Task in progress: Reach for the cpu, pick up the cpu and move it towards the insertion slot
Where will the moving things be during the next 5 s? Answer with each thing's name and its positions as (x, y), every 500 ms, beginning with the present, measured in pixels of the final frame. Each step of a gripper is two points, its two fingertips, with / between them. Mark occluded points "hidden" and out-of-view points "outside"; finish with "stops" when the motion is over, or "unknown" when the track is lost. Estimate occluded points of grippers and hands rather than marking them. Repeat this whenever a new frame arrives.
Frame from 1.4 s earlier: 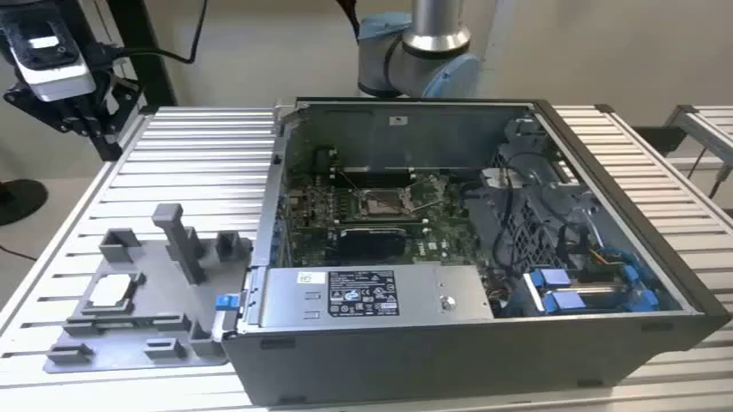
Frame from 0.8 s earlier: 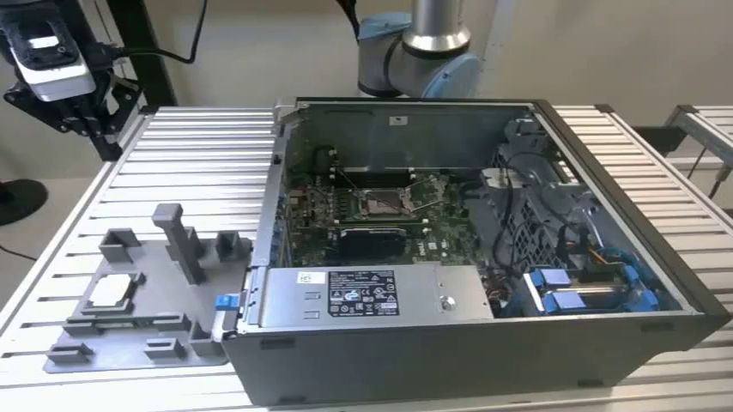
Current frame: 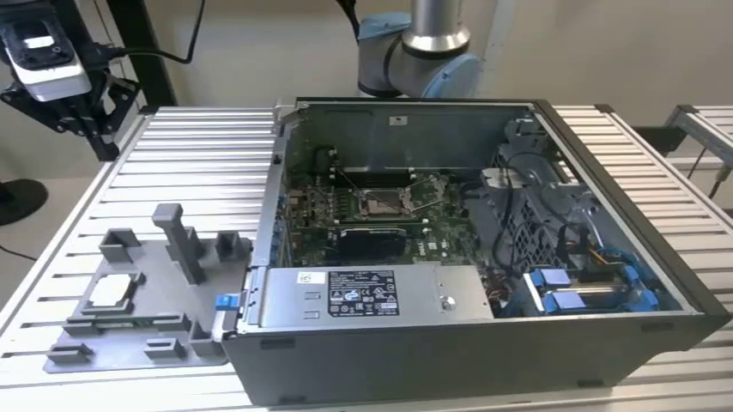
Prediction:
black two-finger gripper: (105, 159)/(112, 158) (97, 163)/(104, 162) (89, 168)/(96, 167) (81, 172)/(88, 171) (73, 177)/(80, 176) (68, 181)/(75, 180) (65, 186)/(73, 184) (61, 186)/(75, 185) (52, 185)/(83, 184) (44, 183)/(90, 183) (43, 183)/(91, 183)

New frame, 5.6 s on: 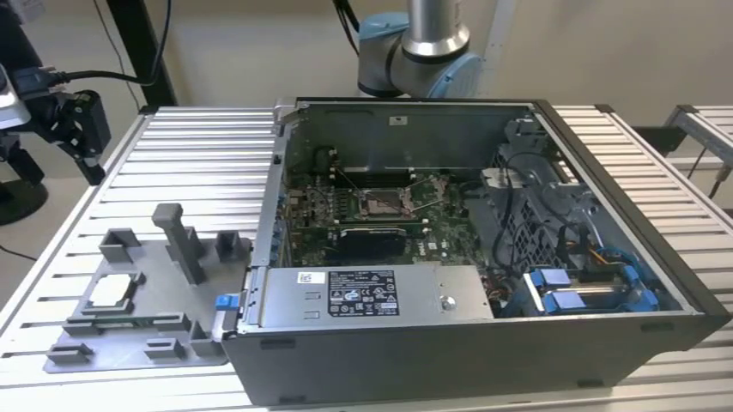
black two-finger gripper: (39, 181)/(94, 183) (39, 181)/(94, 183) (40, 182)/(95, 184) (42, 186)/(97, 187) (43, 189)/(98, 190) (45, 193)/(100, 193) (47, 196)/(102, 197) (50, 200)/(104, 200) (52, 204)/(105, 203) (54, 207)/(107, 205) (56, 209)/(109, 208)

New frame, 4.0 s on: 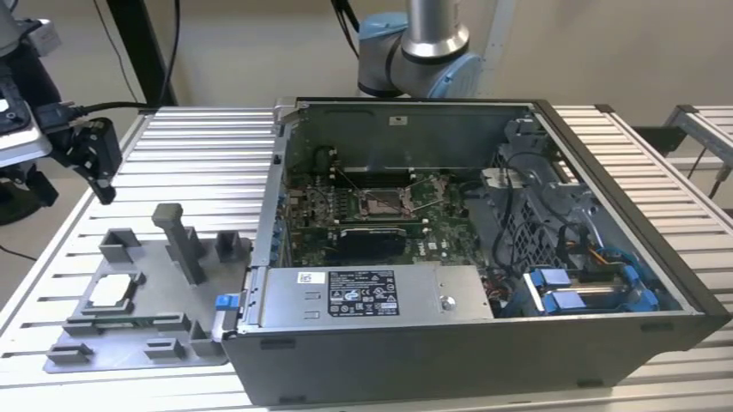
black two-finger gripper: (52, 204)/(105, 203) (54, 207)/(107, 205) (56, 209)/(109, 208) (58, 212)/(110, 211) (60, 215)/(112, 214) (62, 220)/(115, 218) (64, 224)/(118, 223) (64, 230)/(116, 228) (63, 235)/(114, 232) (65, 240)/(117, 237) (67, 244)/(118, 242)

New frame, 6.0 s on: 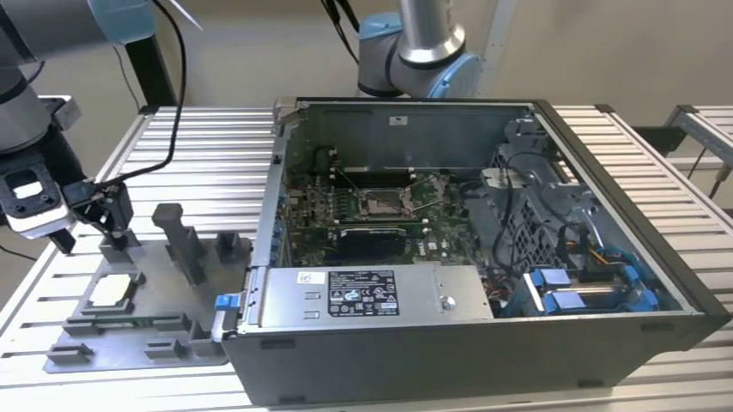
black two-finger gripper: (69, 252)/(119, 250) (69, 256)/(119, 254) (71, 261)/(120, 258) (73, 265)/(121, 263) (74, 270)/(121, 268) (75, 275)/(122, 273) (76, 280)/(123, 278) (78, 285)/(125, 283) (80, 288)/(126, 286) stops

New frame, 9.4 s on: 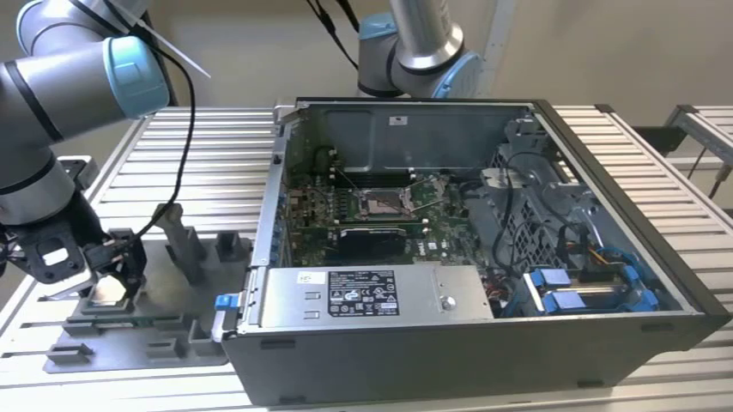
silver square CPU: (111, 291) (110, 290) (109, 290) (109, 290) (109, 290) (109, 290) (108, 288) (105, 285) (103, 281) (100, 277) (97, 274)
black two-finger gripper: (87, 298)/(132, 296) (89, 297)/(130, 296) (91, 297)/(129, 296) (92, 296)/(128, 295) (92, 296)/(128, 295) (92, 296)/(128, 295) (91, 295)/(127, 294) (88, 291)/(125, 290) (86, 288)/(122, 287) (83, 284)/(120, 283) (80, 281)/(118, 280)

